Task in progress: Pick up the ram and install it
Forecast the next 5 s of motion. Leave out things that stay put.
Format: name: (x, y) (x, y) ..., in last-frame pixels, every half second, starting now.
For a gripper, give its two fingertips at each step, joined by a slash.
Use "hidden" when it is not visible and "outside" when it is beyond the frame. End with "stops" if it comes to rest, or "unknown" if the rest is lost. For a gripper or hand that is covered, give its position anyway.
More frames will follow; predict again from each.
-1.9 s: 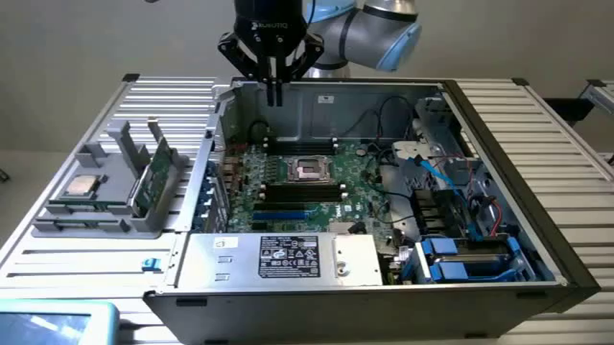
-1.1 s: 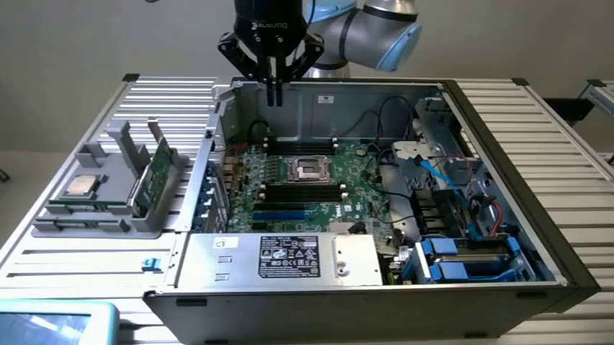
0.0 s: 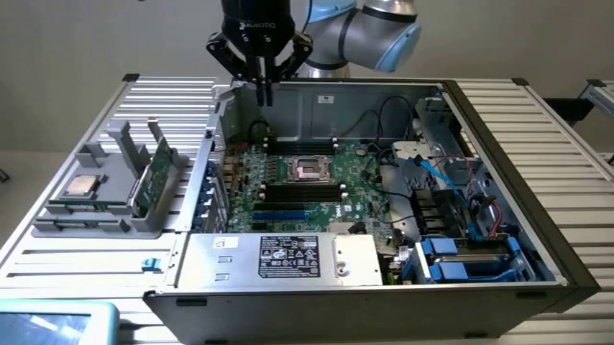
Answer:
gripper: (271, 101)/(266, 101) (258, 101)/(250, 101) (246, 102)/(230, 101) (230, 102)/(214, 101) (213, 102)/(198, 102) (197, 102)/(181, 102) (181, 102)/(165, 102) (164, 102)/(149, 102) (148, 103)/(132, 102) (131, 103)/(116, 103) (115, 103)/(99, 103)

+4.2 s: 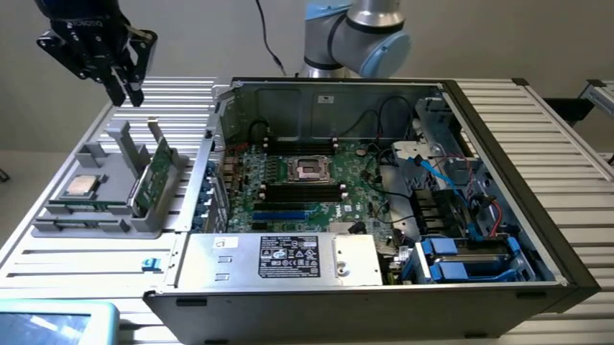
gripper: (141, 103)/(125, 103) (125, 103)/(109, 103) (108, 103)/(92, 103) (91, 104)/(76, 103) (75, 104)/(59, 103) (58, 104)/(42, 104) stops

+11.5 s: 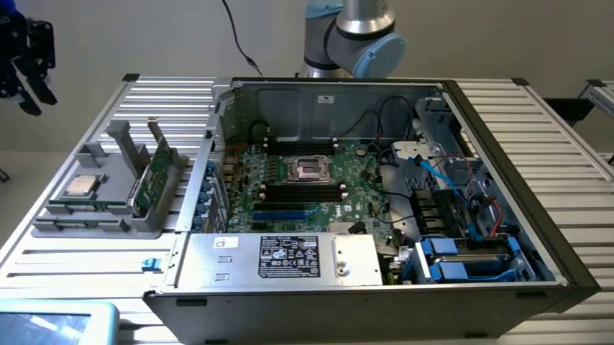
gripper: (47, 104)/(34, 113) (46, 105)/(34, 114) (46, 105)/(34, 115) (40, 114)/(28, 124) (38, 125)/(26, 136) (41, 132)/(29, 143) (44, 138)/(33, 148) (47, 143)/(36, 154) (50, 149)/(39, 160) (53, 155)/(42, 166) (54, 162)/(43, 173)

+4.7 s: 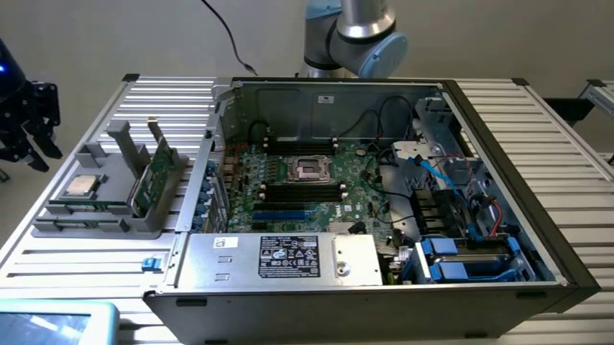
gripper: (53, 158)/(42, 169) (55, 165)/(43, 176) (56, 172)/(45, 183) (57, 178)/(46, 189) (59, 185)/(48, 196) (60, 191)/(49, 202) (63, 196)/(52, 207) (66, 200)/(55, 211) (69, 203)/(59, 214) (74, 202)/(64, 213) (75, 203)/(65, 215)

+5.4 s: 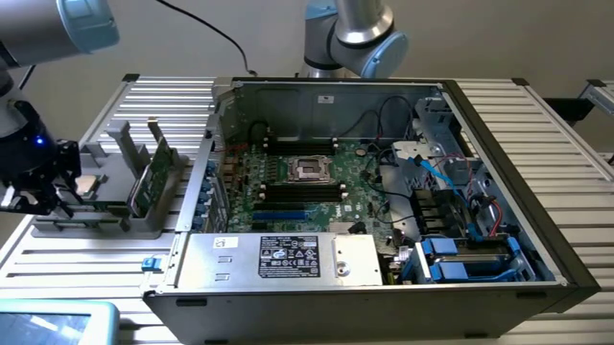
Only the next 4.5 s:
gripper: (76, 206)/(67, 217) (77, 208)/(69, 220) (78, 211)/(70, 222) (79, 214)/(72, 225) (80, 215)/(73, 227) stops

